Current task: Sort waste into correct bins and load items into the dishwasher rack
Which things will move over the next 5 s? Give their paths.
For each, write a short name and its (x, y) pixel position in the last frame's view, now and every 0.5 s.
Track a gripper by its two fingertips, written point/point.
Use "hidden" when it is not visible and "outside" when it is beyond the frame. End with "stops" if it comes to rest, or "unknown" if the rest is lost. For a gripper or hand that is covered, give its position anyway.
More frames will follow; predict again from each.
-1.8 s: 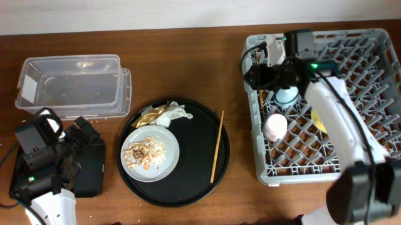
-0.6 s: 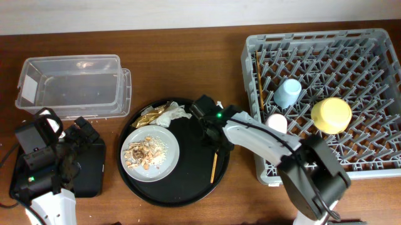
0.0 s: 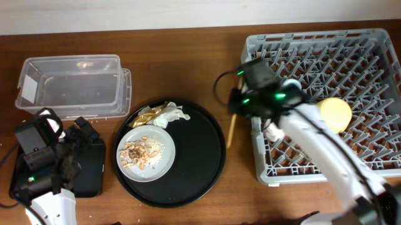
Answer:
wooden chopstick: (235, 112) (263, 65) (260, 83) stops
large white napkin: (162, 117) (162, 117) (162, 117) (162, 117) (162, 117) hidden hidden hidden (160, 119) (110, 124) (56, 133)
gold foil wrapper: (148, 115) (148, 115) (148, 115) (148, 115) (148, 115) hidden hidden hidden hidden (167, 126) (167, 126)
robot's left gripper: (61, 146)/(89, 124) (61, 146)/(89, 124) (61, 146)/(89, 124) (61, 146)/(89, 124) (77, 144)/(101, 122) (149, 122)/(179, 118) (158, 118)/(169, 116) (167, 125)/(167, 125) (170, 123)/(170, 123) (97, 127)/(97, 127) (55, 103)/(55, 103)
robot's right gripper: (235, 105)/(235, 105) (260, 69)/(261, 69) (242, 85)/(270, 79) (330, 86)/(355, 102) (333, 86)/(358, 103) stops

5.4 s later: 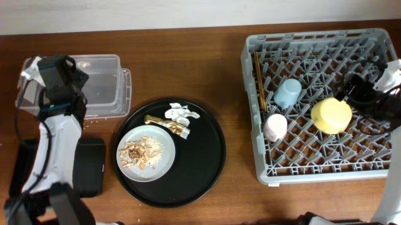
small crumpled white tissue: (181, 114) (181, 114) (181, 114) (181, 114) (181, 114) hidden hidden hidden (88, 85) stops
robot's left gripper: (67, 73)/(67, 72) (75, 72)/(91, 60) (164, 111)/(182, 111) (164, 103)/(187, 106) (178, 114)/(183, 115) (162, 89)/(162, 89) (72, 71)/(77, 68) (102, 95)/(126, 83) (157, 122)/(173, 113) (161, 127)/(173, 117) (162, 126)/(174, 116)

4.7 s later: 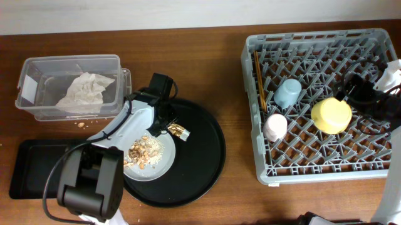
gold foil wrapper: (167, 127) (169, 127) (170, 126) (172, 123) (174, 119) (177, 106) (98, 77) hidden hidden (86, 97) (86, 97)
robot's left gripper: (161, 128)/(173, 118) (161, 128)/(173, 118) (160, 119)/(171, 109) (161, 117)/(173, 107) (163, 118)/(173, 109) (164, 104)/(164, 104) (83, 84)/(83, 84) (80, 96)/(97, 72) (168, 131)/(185, 126) (169, 154)/(183, 153) (176, 155)/(176, 155)

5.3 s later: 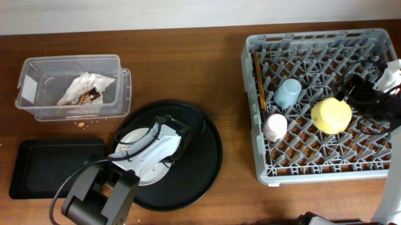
light grey plate: (143, 157) (129, 156) (103, 155) (85, 152) (74, 148) (68, 144) (58, 147) (56, 152) (94, 153) (133, 154) (162, 162)
rice and food scraps: (138, 156) (124, 159) (98, 163) (79, 169) (68, 176) stops
robot's left gripper: (172, 157)/(172, 157) (166, 147)/(166, 147) (130, 138)/(130, 138) (100, 130)/(100, 130) (74, 128)/(74, 128) (67, 126)/(67, 126) (53, 131)/(53, 131) (46, 140)/(46, 140) (65, 140)/(65, 140) (135, 143)/(135, 143) (191, 156)/(191, 156)

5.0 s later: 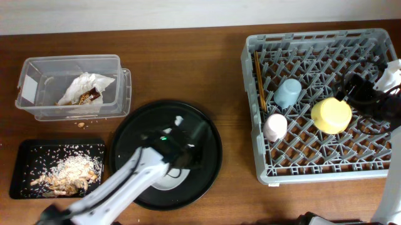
light grey plate: (164, 162) (170, 164) (170, 164) (170, 164) (170, 164) (169, 164) (222, 108) (261, 68) (267, 66) (271, 64) (269, 62)
robot's left gripper: (192, 158)/(192, 158) (143, 127)/(179, 124) (41, 159)/(70, 129) stops
robot's right gripper: (333, 86)/(358, 103) (333, 86)/(358, 104) (315, 89)/(334, 107) (186, 138)/(215, 133) (180, 142)/(205, 138) (191, 151)/(197, 150) (213, 125)/(213, 125) (317, 64)/(317, 64) (291, 63)/(296, 64) (325, 56)/(328, 57) (284, 54)/(284, 54)

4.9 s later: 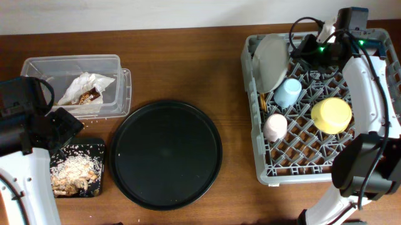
robot's left gripper: (41, 159)/(71, 128) (41, 159)/(71, 128) (41, 159)/(70, 128) (41, 159)/(70, 128) (41, 159)/(70, 128) (41, 159)/(70, 128) (41, 159)/(70, 128) (41, 159)/(70, 128) (41, 159)/(70, 128) (42, 162)/(72, 131) (81, 160)/(109, 138)
robot's right gripper: (291, 55)/(292, 55) (304, 88)/(304, 88) (283, 152)/(317, 157) (272, 135)/(304, 141) (274, 127)/(306, 126) (268, 138)/(297, 129) (279, 133)/(310, 130) (288, 134)/(322, 135) stops

